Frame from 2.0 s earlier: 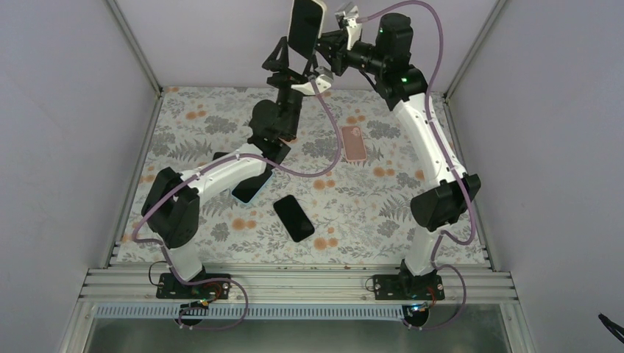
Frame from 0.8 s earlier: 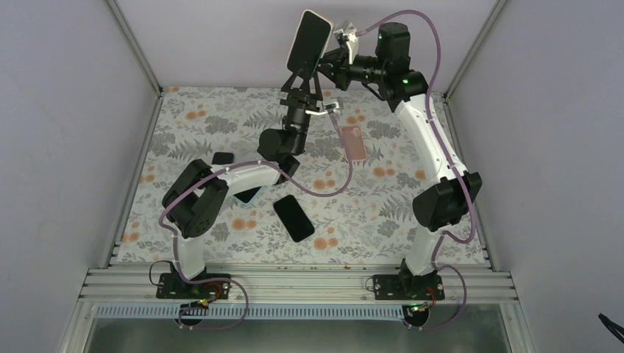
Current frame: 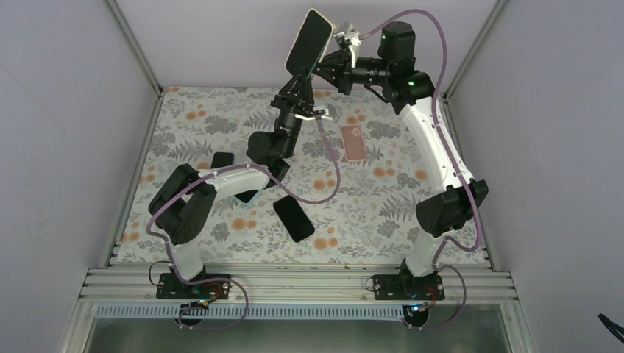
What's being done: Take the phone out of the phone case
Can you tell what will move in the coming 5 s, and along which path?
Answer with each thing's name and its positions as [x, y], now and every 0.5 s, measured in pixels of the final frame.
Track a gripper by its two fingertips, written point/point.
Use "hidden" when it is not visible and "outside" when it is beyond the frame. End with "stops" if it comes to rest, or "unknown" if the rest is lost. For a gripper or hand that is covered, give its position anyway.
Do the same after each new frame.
black phone: [309, 44] [301, 50] [219, 77] [189, 150] [198, 172] stops
beige phone case: [310, 44] [324, 55] [393, 111] [397, 152] [403, 158] hidden hidden [403, 158] stops
black phone: [293, 217] [293, 217] [293, 217] [293, 217] [293, 217] [293, 217] [293, 218] [293, 218] [294, 218] [295, 216] [296, 202]
black phone case: [293, 217] [293, 217] [293, 217] [293, 217] [293, 217] [293, 217] [293, 218] [293, 218] [294, 218] [295, 216] [296, 202]
robot's left gripper: [301, 68]/[304, 69] [301, 74]/[304, 75] [208, 89]/[209, 90] [187, 157]/[187, 159] [195, 166]/[200, 190] [202, 136]/[212, 167] [206, 118]/[225, 147] [202, 122]/[223, 148] [202, 124]/[224, 150] [204, 129]/[225, 155] [240, 141]/[252, 163]
robot's right gripper: [313, 69]/[313, 67] [320, 74]/[321, 72] [408, 122]/[409, 122] [410, 162]/[411, 162] [409, 176]/[425, 171] [358, 178]/[374, 154] [302, 229]/[317, 205] [288, 227]/[306, 207] [285, 229]/[301, 206] [289, 225]/[299, 207] [302, 210]/[313, 191]

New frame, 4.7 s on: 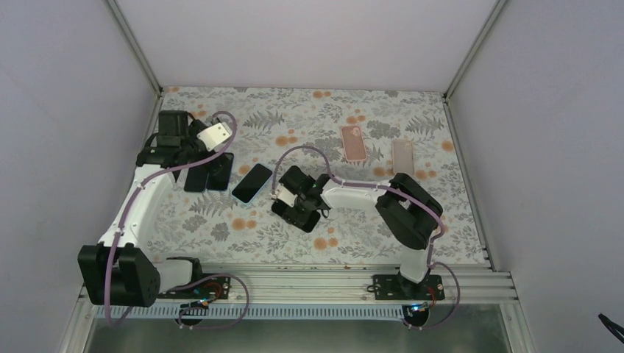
black phone: [295, 215] [296, 191] [295, 173] [289, 169] [287, 170] [290, 168] [293, 166] [296, 161] [296, 160] [297, 165] [298, 173]
black phone case: [295, 215] [296, 191] [295, 173] [289, 169] [287, 170] [290, 168] [293, 166] [296, 161] [296, 160] [297, 165] [298, 173]
robot's left gripper: [211, 131]/[231, 157] [254, 148]/[263, 161] [271, 155]/[279, 159] [280, 156]/[282, 157] [280, 157]/[280, 157] [293, 154]/[292, 157] [290, 160]/[289, 163] [291, 155]/[290, 158] [291, 152]/[290, 156] [297, 167]/[296, 171] [295, 166]/[294, 169]
robot's right gripper: [291, 221]/[301, 202] [301, 195]/[312, 176] [288, 175]/[300, 155] [279, 172]/[292, 153] [282, 180]/[294, 152] [324, 161]/[328, 145] [327, 173]/[327, 158] [325, 176]/[324, 163] [324, 172]/[323, 160] [318, 147]/[320, 134] [333, 186]/[331, 169]

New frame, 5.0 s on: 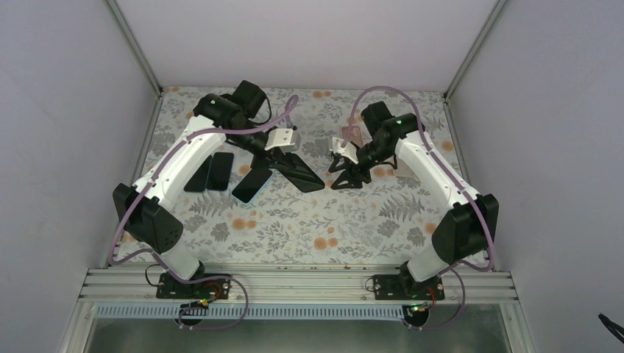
black phone: [298, 173] [299, 170] [299, 168] [300, 172] [302, 182] [303, 191] [303, 182] [302, 180] [301, 159] [301, 177] [301, 190]
black phone case: [298, 173] [299, 170] [299, 168] [300, 172] [302, 182] [303, 191] [303, 182] [302, 180] [301, 159] [301, 177] [301, 190]
robot's left gripper: [295, 166]/[294, 169] [296, 163]/[295, 166] [295, 162]/[295, 165] [295, 161]/[294, 164] [298, 169]/[297, 172] [302, 184]/[301, 187] [301, 175]/[300, 179] [301, 173]/[300, 177] [300, 159]/[299, 162] [300, 184]/[299, 187] [298, 184]/[297, 187]
robot's right gripper: [332, 187]/[331, 171] [328, 188]/[326, 173] [325, 185]/[324, 171] [324, 184]/[323, 170] [320, 165]/[322, 152] [320, 162]/[321, 145] [332, 208]/[329, 188] [324, 198]/[323, 179] [326, 170]/[325, 153] [351, 127]/[357, 109] [334, 179]/[334, 157]

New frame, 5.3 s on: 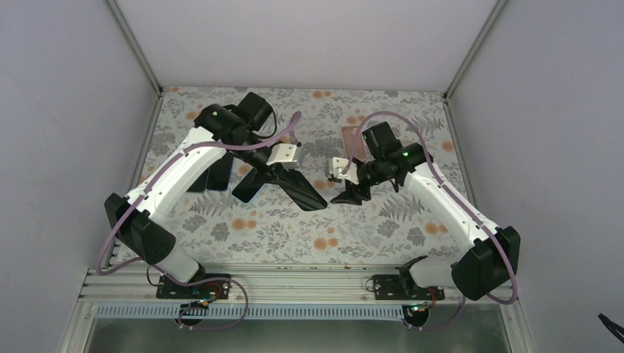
black phone: [301, 189] [301, 187] [300, 185] [294, 175] [287, 165] [280, 155] [272, 141] [315, 74] [313, 54] [307, 44] [307, 41]
black phone case: [301, 189] [301, 187] [300, 185] [294, 175] [287, 165] [280, 155] [272, 141] [315, 74] [313, 54] [307, 44] [307, 41]
robot's left gripper: [298, 182]/[297, 186] [299, 180]/[297, 183] [298, 179]/[297, 182] [297, 176]/[296, 179] [293, 161]/[292, 165] [279, 148]/[279, 151] [276, 129]/[277, 137] [279, 67]/[292, 109] [312, 58]/[327, 95] [306, 49]/[325, 83] [296, 45]/[317, 76]
robot's right gripper: [331, 202]/[330, 180] [327, 208]/[324, 187] [326, 203]/[325, 183] [325, 195]/[325, 176] [315, 173]/[318, 156] [289, 160]/[288, 141] [279, 148]/[279, 147] [327, 83]/[327, 82] [316, 55]/[317, 55] stops

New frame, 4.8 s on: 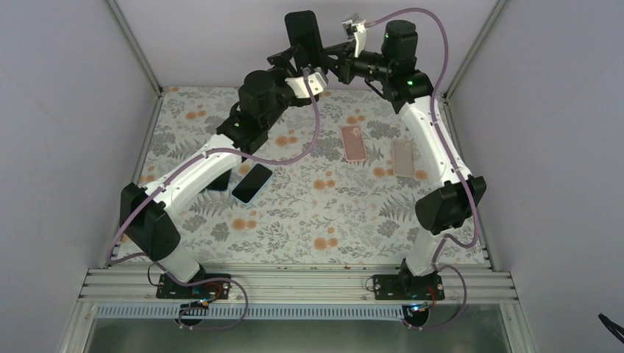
black phone: [306, 43] [308, 39] [309, 37] [308, 39] [306, 44] [301, 48] [304, 49] [310, 51] [314, 47] [308, 63] [297, 85]
black phone case: [306, 43] [308, 39] [309, 37] [308, 39] [306, 44] [301, 48] [304, 49] [310, 51] [315, 47] [314, 62] [330, 73]
robot's left gripper: [298, 45]/[318, 77] [298, 41]/[320, 73] [301, 40]/[324, 72] [308, 35]/[331, 68] [313, 53]/[328, 70] [306, 66]/[317, 76] [306, 74]/[314, 81] [316, 75]/[320, 79] [317, 73]/[319, 75] [303, 91]/[305, 93] [284, 87]/[286, 89]
robot's right gripper: [317, 54]/[317, 54] [317, 52]/[318, 51] [318, 50]/[319, 49] [318, 51]/[319, 50] [317, 54]/[318, 53] [313, 59]/[314, 58] [314, 62]/[315, 61] [318, 66]/[319, 65] [321, 64]/[322, 63] [313, 79]/[313, 78] [357, 78]/[358, 77]

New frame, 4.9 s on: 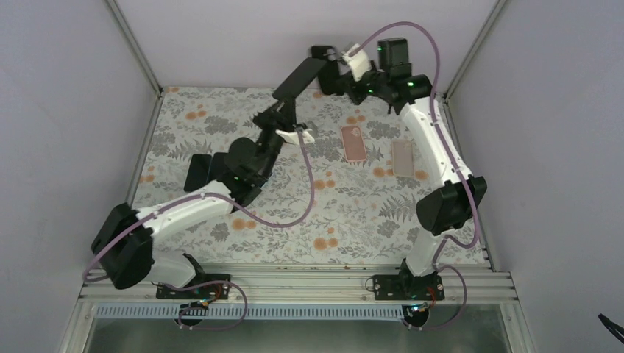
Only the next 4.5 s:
black phone: [298, 80] [285, 120] [286, 154] [298, 178] [299, 181] [299, 181] [299, 181] [299, 181] [299, 181] [308, 172]
black phone case: [328, 70] [345, 96] [359, 136] [366, 176] [369, 184] [370, 184] hidden hidden hidden hidden
phone in light blue case: hidden hidden hidden [253, 183] [253, 183] [253, 183] [254, 184] [255, 185] [256, 187] [274, 191]
robot's left gripper: [290, 93]/[293, 96] [281, 107]/[282, 108] [296, 167]/[296, 168] [311, 181]/[304, 197] [322, 180]/[311, 209] [256, 142]/[256, 142] [235, 178]/[235, 178] [233, 186]/[233, 186] [239, 192]/[239, 192] [272, 205]/[272, 205]
robot's right gripper: [340, 81]/[341, 80] [367, 85]/[368, 84] [374, 161]/[375, 160] [377, 185]/[378, 184] [382, 172]/[401, 155] [324, 182]/[325, 178] [280, 179]/[280, 179] [277, 182]/[277, 182] [275, 184]/[276, 184] [278, 179]/[278, 179]

